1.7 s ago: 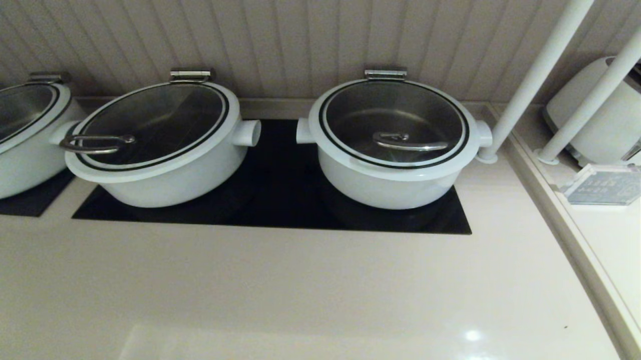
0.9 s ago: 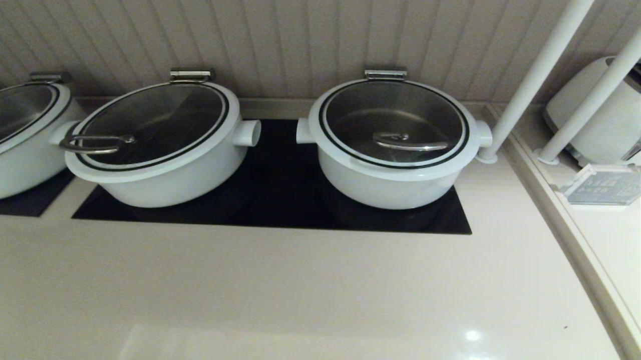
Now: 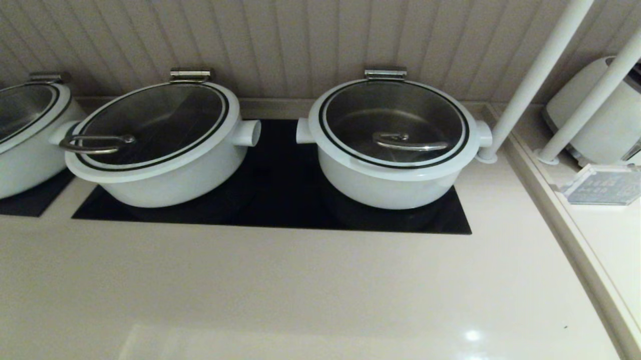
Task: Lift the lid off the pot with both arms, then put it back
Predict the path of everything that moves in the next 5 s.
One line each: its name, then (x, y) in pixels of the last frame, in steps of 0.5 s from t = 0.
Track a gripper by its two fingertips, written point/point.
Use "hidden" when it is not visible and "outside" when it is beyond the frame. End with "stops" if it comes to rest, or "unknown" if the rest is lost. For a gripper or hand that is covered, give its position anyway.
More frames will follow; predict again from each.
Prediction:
robot's right gripper: outside outside (556, 195)/(556, 193) (487, 170)/(488, 169) (431, 169)/(432, 168) (416, 170)/(417, 169) (412, 161)/(413, 161) (412, 155)/(414, 154) (414, 140)/(416, 139) (415, 131)/(417, 131) (413, 126)/(415, 126)

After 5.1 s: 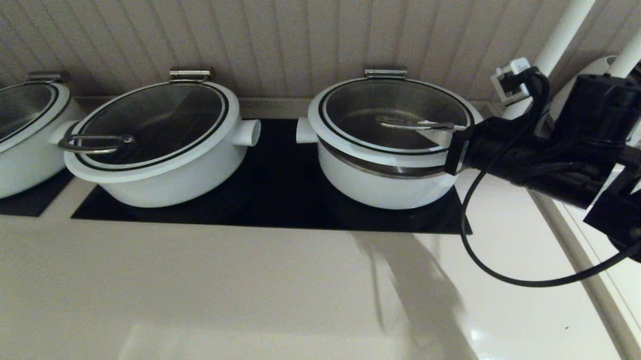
robot's left gripper: outside outside outside outside (100, 150)/(102, 151) (225, 130)/(227, 131) (297, 155)/(298, 156) (317, 171)/(319, 172) (338, 161)/(340, 162) (350, 160)/(352, 161) (355, 147)/(357, 148)
robot's right gripper: (413, 125)/(415, 125) (412, 124)/(413, 124) (412, 119)/(413, 118) (411, 118)/(413, 118) (410, 115)/(411, 114) (407, 111)/(409, 110) (406, 103)/(408, 102) (406, 101)/(408, 101) (406, 101)/(408, 101) (407, 100)/(409, 100) (411, 96)/(413, 95)

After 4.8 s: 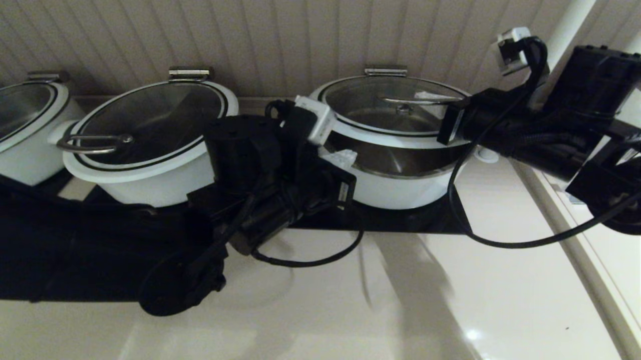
robot's left gripper: (354, 153)/(355, 154) (356, 147)/(358, 148) (351, 147)/(353, 148) (348, 143)/(350, 143) (350, 132)/(352, 132) (349, 133)/(350, 133) stops
robot's right gripper: (409, 97)/(411, 97) (415, 105)/(416, 104) (424, 103)/(425, 103) (435, 112)/(437, 112) (454, 120)/(455, 120) (485, 145)/(486, 144) (521, 179)/(523, 179) (569, 218)/(571, 217) (587, 259)/(589, 258) (605, 307)/(607, 306) outside

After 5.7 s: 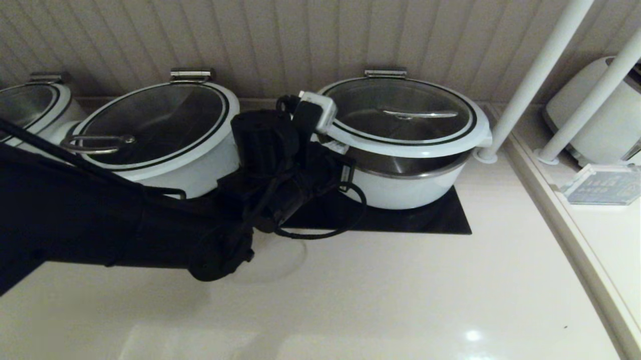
robot's left gripper: (348, 141)/(349, 142) (350, 141)/(352, 141) (349, 138)/(351, 138) (350, 140)/(351, 140) (353, 138)/(354, 138) (354, 141)/(356, 142) (356, 134)/(358, 135) (356, 135)/(358, 135) (357, 136)/(358, 136) (355, 131)/(357, 132) (357, 118)/(359, 118)

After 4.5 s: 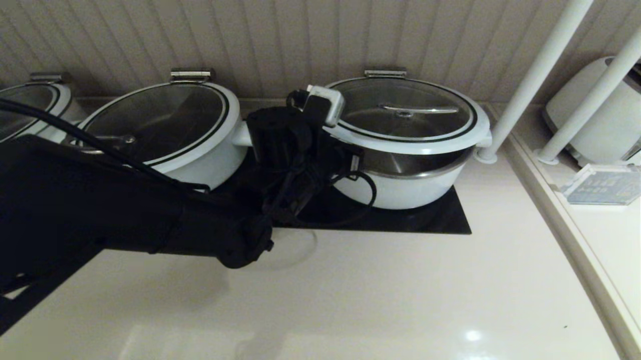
white-rimmed glass pot lid: (398, 115) (399, 110) (400, 106) (401, 103) (401, 103) (401, 103) (401, 104) (401, 105) (401, 103) (403, 95) (405, 86)
robot's left gripper: (355, 131)/(357, 131) (357, 118)/(359, 118) (357, 112)/(359, 113) (358, 108)/(360, 108) (356, 108)/(358, 108) (354, 107)/(356, 108) (350, 109)/(351, 109) (351, 108)/(353, 108) (351, 110)/(352, 111) (344, 125)/(345, 126) (333, 135)/(335, 136)
robot's right gripper: outside outside outside outside outside (598, 201)/(600, 200) (467, 159)/(469, 158) (425, 141)/(426, 141) (434, 111)/(436, 111) (438, 103)/(439, 102) (442, 87)/(444, 86)

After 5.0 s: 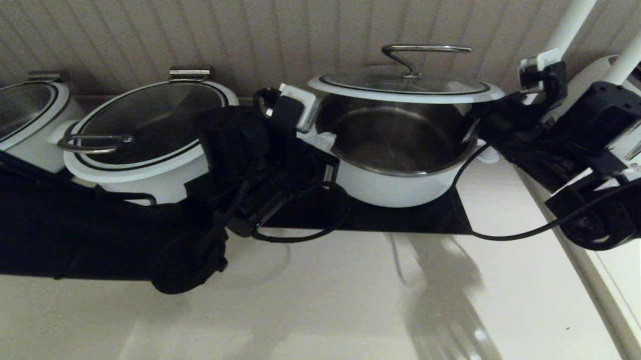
white-rimmed glass pot lid: (405, 86) (408, 74) (410, 63) (412, 50) (414, 34) (416, 20) (417, 14) stops
robot's left gripper: (333, 135)/(335, 136) (329, 133)/(331, 133) (329, 136)/(330, 137) (327, 137)/(329, 138) (324, 138)/(325, 138) (323, 138)/(325, 138) (315, 138)/(317, 139) (256, 139)/(258, 139) (171, 187)/(173, 187) (122, 278)/(124, 279) outside
robot's right gripper: (442, 87)/(444, 86) (450, 74)/(452, 74) (454, 66)/(456, 65) (461, 50)/(463, 49) (468, 33)/(470, 32) (476, 17)/(478, 16) (479, 10)/(481, 10) (484, 13)/(486, 12) stops

